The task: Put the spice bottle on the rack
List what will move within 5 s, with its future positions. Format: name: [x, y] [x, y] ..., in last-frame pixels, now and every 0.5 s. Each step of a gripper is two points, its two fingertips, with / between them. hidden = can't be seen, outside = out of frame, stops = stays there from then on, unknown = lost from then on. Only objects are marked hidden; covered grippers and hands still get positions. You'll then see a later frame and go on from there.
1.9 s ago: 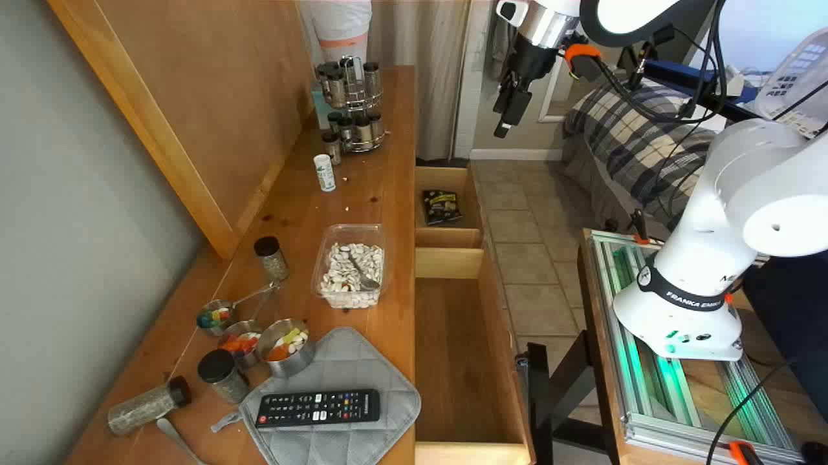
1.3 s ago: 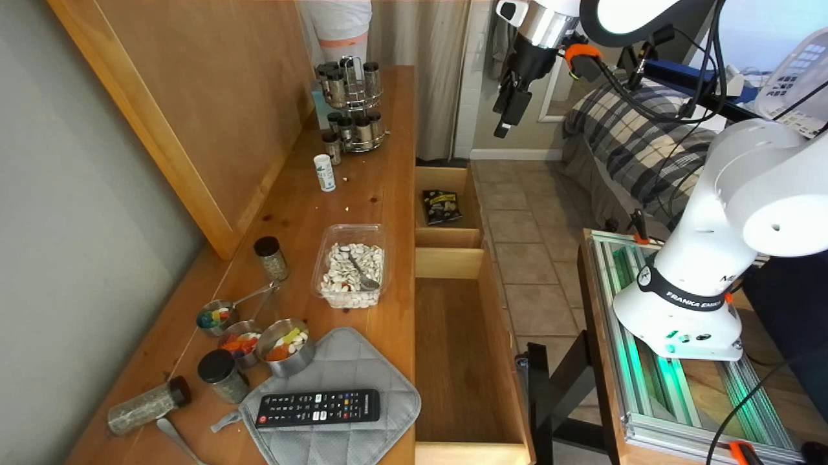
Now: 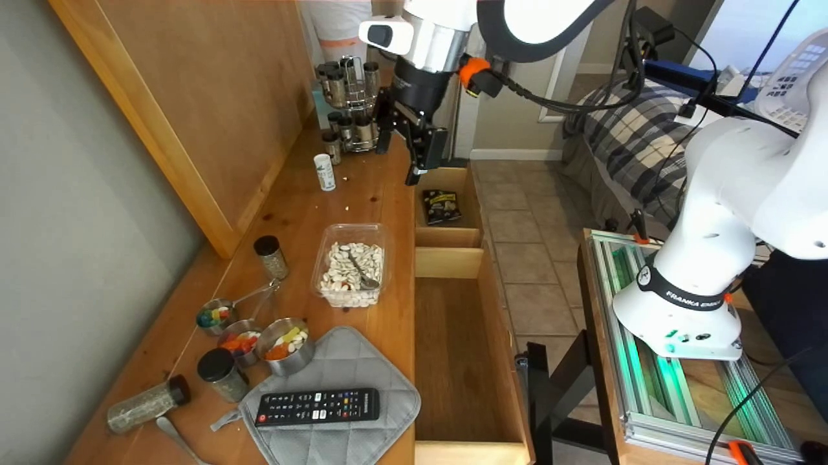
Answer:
gripper: [382, 153]/[409, 182] [314, 210]/[351, 238] [290, 224]/[329, 253] [290, 224]/[328, 252] [289, 228]/[328, 256] [264, 259]/[311, 285] [231, 291]/[280, 318] [205, 343]/[258, 365] [202, 351]/[253, 371] [196, 354]/[248, 373] [211, 369]/[250, 380]

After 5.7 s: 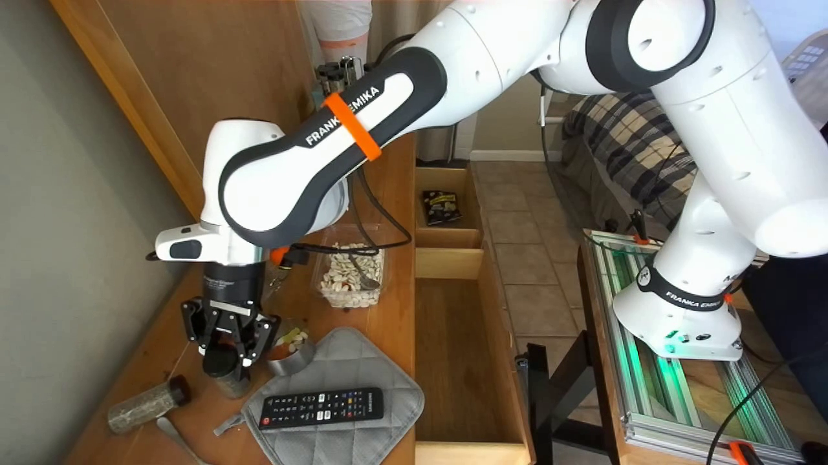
glass spice bottle with black cap: [226, 371] [219, 325] [211, 280] [230, 237] [303, 200] [367, 160] [372, 158] [381, 135] [390, 109] [398, 84] [397, 65]
gripper: [215, 368]/[242, 376] [191, 338]/[218, 348] [164, 290]/[189, 305] [225, 223]/[238, 238] [300, 191]/[307, 207] [365, 147]/[367, 163] [369, 147]/[370, 163] [371, 144]/[371, 159] [385, 106]/[380, 119] [400, 76]/[390, 85] [399, 56]/[388, 62]

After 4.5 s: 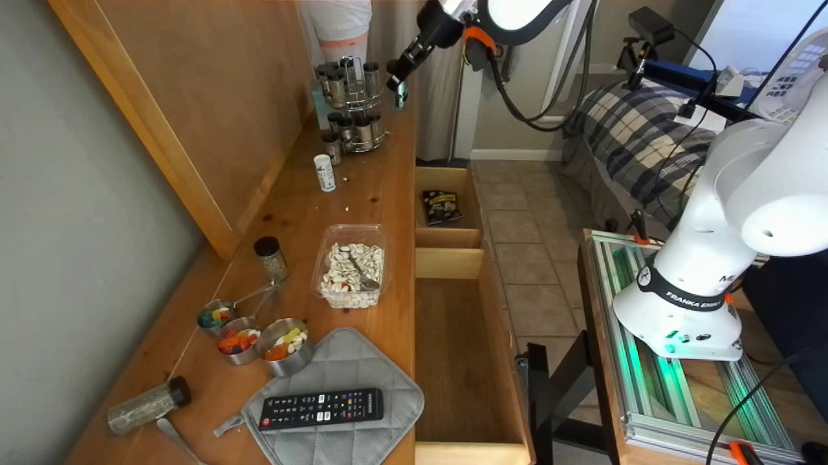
glass spice bottle with black cap: [399, 85] [397, 66] [396, 63] [393, 64] [374, 74] [367, 69] [363, 72] [360, 76] [357, 80] stops
gripper: [399, 78]/[390, 87] [399, 58]/[388, 64] [399, 56]/[387, 62] [397, 57]/[385, 63] [378, 67]/[365, 71] [373, 64]/[359, 66] [372, 64]/[358, 65] [365, 71]/[351, 73] [363, 78]/[349, 79] [364, 81]/[350, 83] [362, 86]/[348, 87]

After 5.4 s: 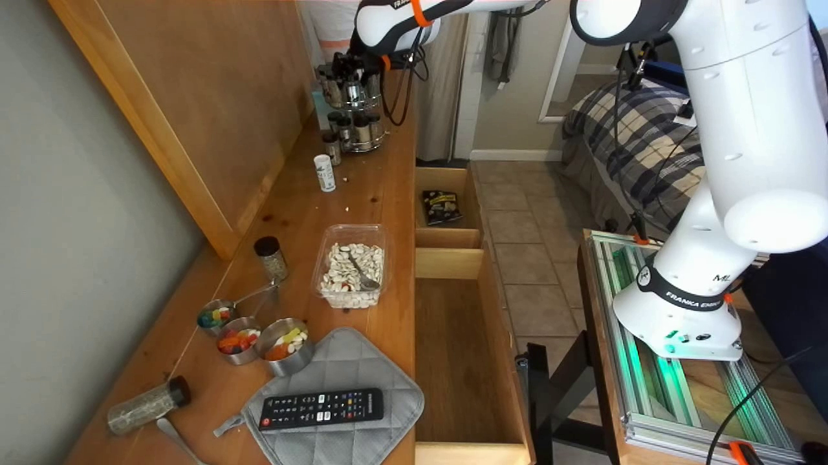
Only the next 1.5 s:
gripper: [362, 83]/[341, 86] [379, 88]/[353, 95] [380, 81]/[359, 92] [375, 70]/[363, 82]

